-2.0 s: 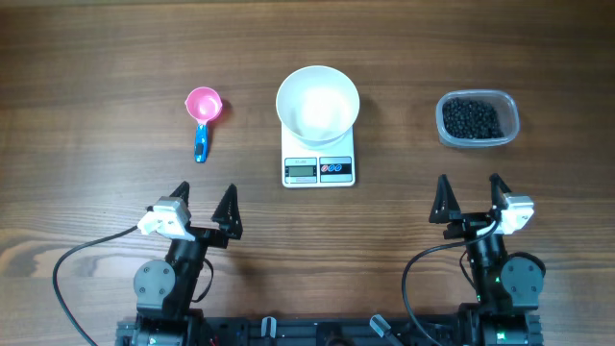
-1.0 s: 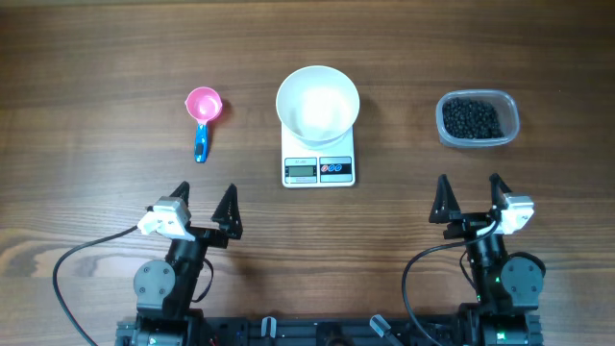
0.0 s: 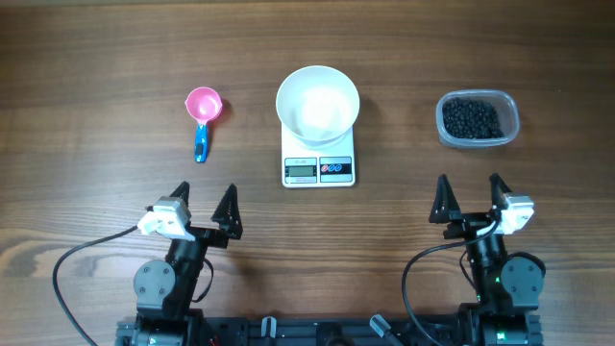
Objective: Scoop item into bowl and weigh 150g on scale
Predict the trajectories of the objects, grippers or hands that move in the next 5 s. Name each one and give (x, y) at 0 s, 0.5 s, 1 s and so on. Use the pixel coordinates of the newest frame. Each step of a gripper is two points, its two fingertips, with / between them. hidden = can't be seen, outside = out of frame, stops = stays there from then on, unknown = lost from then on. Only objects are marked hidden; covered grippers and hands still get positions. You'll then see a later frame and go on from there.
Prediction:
robot's left gripper: (185, 185)/(231, 188) (185, 185)/(231, 188) (185, 185)/(231, 188) (185, 185)/(231, 188) (185, 185)/(231, 188) (185, 185)/(231, 188) (182, 185)/(228, 186) (155, 173)/(210, 178) (129, 119)/(192, 113) (167, 95)/(219, 81) (185, 132)/(232, 119)

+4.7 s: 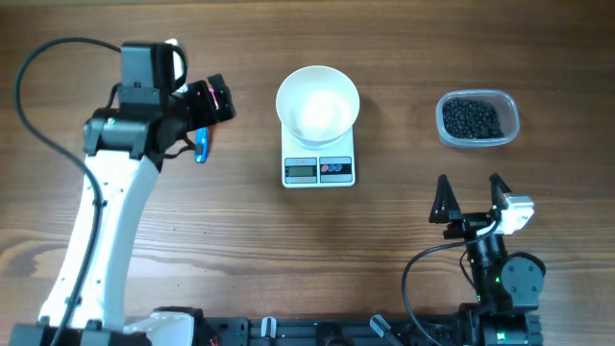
robot's left gripper: (177, 108)/(226, 95) (190, 139)/(235, 126) (196, 149)/(239, 137) (196, 140)/(239, 128) (197, 149)/(240, 137) (198, 144)/(240, 131) (197, 150)/(238, 136) (204, 150)/(234, 140) (200, 148)/(238, 134) (195, 138)/(231, 126) (189, 136)/(231, 128)

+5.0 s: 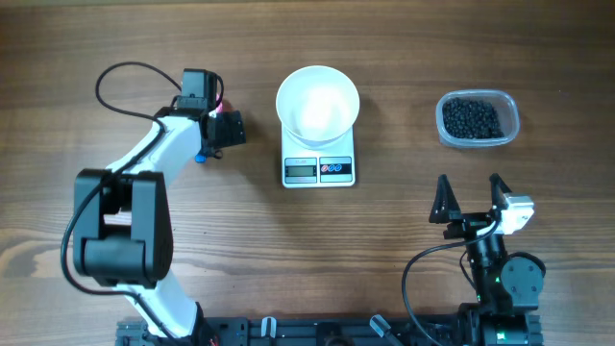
pink scoop with blue handle: (203, 119) (204, 119) (208, 118) (208, 118) (206, 118) (205, 116) (196, 84) (204, 59) (222, 61) (233, 64) (240, 59)
robot's left gripper: (190, 138)/(232, 130) (198, 149)/(231, 142) (203, 139)/(228, 133) (202, 131)/(223, 125) (198, 127)/(215, 122) (201, 126)/(207, 124) (199, 119)/(205, 117) (198, 55)/(202, 49) (241, 77)/(243, 70) (242, 71)/(242, 63) (254, 74)/(254, 66)
robot's right gripper: (443, 177)/(491, 176) (443, 177)/(491, 176) (443, 177)/(491, 176) (443, 177)/(491, 176) (443, 177)/(491, 176) (443, 177)/(491, 176) (443, 177)/(491, 176) (443, 177)/(491, 176) (443, 177)/(491, 176) (443, 176)/(492, 175) (452, 170)/(507, 160)

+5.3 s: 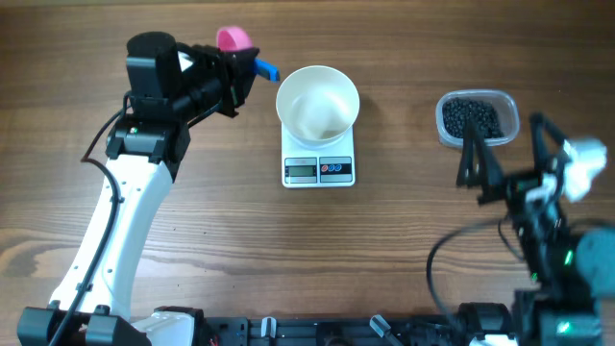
pink scoop with blue handle: (243, 53) (242, 50) (240, 47) (242, 45) (256, 46) (247, 42) (263, 30) (269, 36) (274, 38) (272, 38) (322, 25)
robot's left gripper: (256, 60)/(255, 52) (228, 36)/(226, 28) (219, 41)/(217, 33) (263, 52)/(262, 44) (267, 51)/(267, 43) (257, 47)/(256, 39) (274, 36)/(273, 28) (286, 43)/(284, 35) (287, 44)/(286, 36) (286, 46)/(286, 37) (279, 55)/(296, 24)
robot's right gripper: (469, 122)/(530, 111) (435, 18)/(478, 24) (403, 38)/(429, 62) (329, 54)/(355, 51) (328, 57)/(356, 45) (300, 77)/(328, 55) (271, 66)/(300, 46) (283, 49)/(287, 46) (281, 55)/(290, 50) (287, 54)/(288, 53) (346, 30)/(347, 30)

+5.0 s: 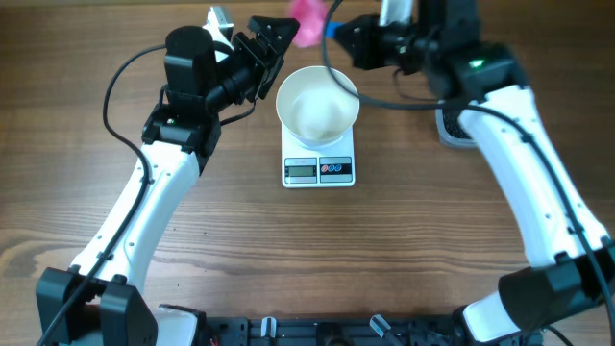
pink scoop with blue handle: (322, 25) (484, 74) (497, 110) (483, 111) stops
robot's left gripper: (279, 55)/(296, 24) (275, 55)/(299, 29) (273, 60)/(299, 35) (271, 60)/(297, 34) (270, 59)/(297, 33) (266, 58)/(293, 31) (262, 85)/(290, 54) (261, 78)/(291, 57) (279, 176)/(326, 167) (320, 176)/(361, 206) (326, 169)/(345, 209)
robot's right gripper: (346, 30)/(347, 30) (500, 92)/(501, 92) (498, 102)/(499, 102) (480, 106)/(481, 106) (475, 101)/(477, 101) (456, 89)/(503, 88) (518, 53)/(569, 59) stops

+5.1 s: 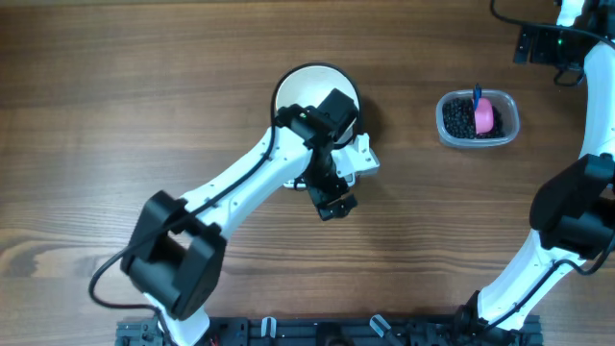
robot's left gripper: (326, 172)/(344, 211) (322, 181)/(337, 219) (326, 172)/(340, 211) (326, 169)/(341, 208) (328, 170)/(343, 209) (339, 156)/(358, 198) (252, 126)/(294, 148) (212, 119)/(257, 133) stops

